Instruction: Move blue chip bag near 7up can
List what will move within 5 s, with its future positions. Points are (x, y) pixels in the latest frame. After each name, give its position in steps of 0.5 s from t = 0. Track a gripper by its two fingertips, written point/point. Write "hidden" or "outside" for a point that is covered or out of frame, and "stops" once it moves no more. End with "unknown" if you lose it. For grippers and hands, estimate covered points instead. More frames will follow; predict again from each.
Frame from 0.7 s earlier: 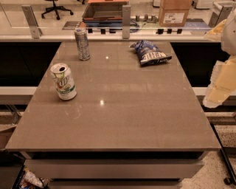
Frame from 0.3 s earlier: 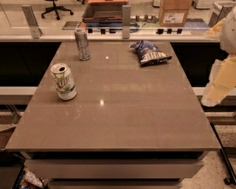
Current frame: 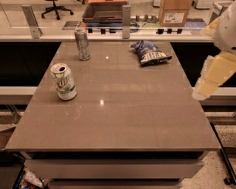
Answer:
blue chip bag: (150, 53) (150, 53) (150, 53) (150, 53) (150, 53) (150, 53) (150, 53) (150, 53) (148, 53) (145, 52) (143, 52)
robot gripper with yellow fingers: (198, 97)/(201, 32) (180, 83)/(199, 29) (171, 72)/(197, 25) (164, 64)/(193, 23) (157, 59)/(187, 22) (147, 59)/(176, 26) (137, 59)/(166, 30) (131, 62)/(159, 36) (124, 63)/(152, 42) (119, 64)/(148, 44) (122, 62)/(144, 46)

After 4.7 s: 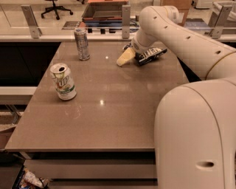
blue chip bag: (145, 52) (142, 51) (140, 51) (138, 50) (136, 49) (135, 44) (139, 38) (133, 45) (128, 52) (121, 59) (114, 71)
robot gripper with yellow fingers: (119, 64)/(147, 45) (124, 60)/(143, 47) (128, 56)/(138, 49) (131, 53)/(135, 50) (129, 52)/(133, 49) (128, 46)/(132, 43) (130, 40)/(134, 38) (124, 47)/(128, 44) (119, 54)/(123, 51) (112, 62)/(116, 58) (105, 73)/(109, 70)

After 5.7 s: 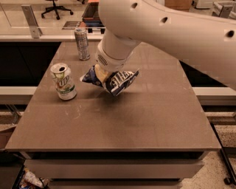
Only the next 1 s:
blue chip bag: (110, 79) (109, 81) (108, 87)
robot gripper with yellow fingers: (101, 82)/(106, 78) (99, 83)/(107, 77) (96, 86)/(112, 73)

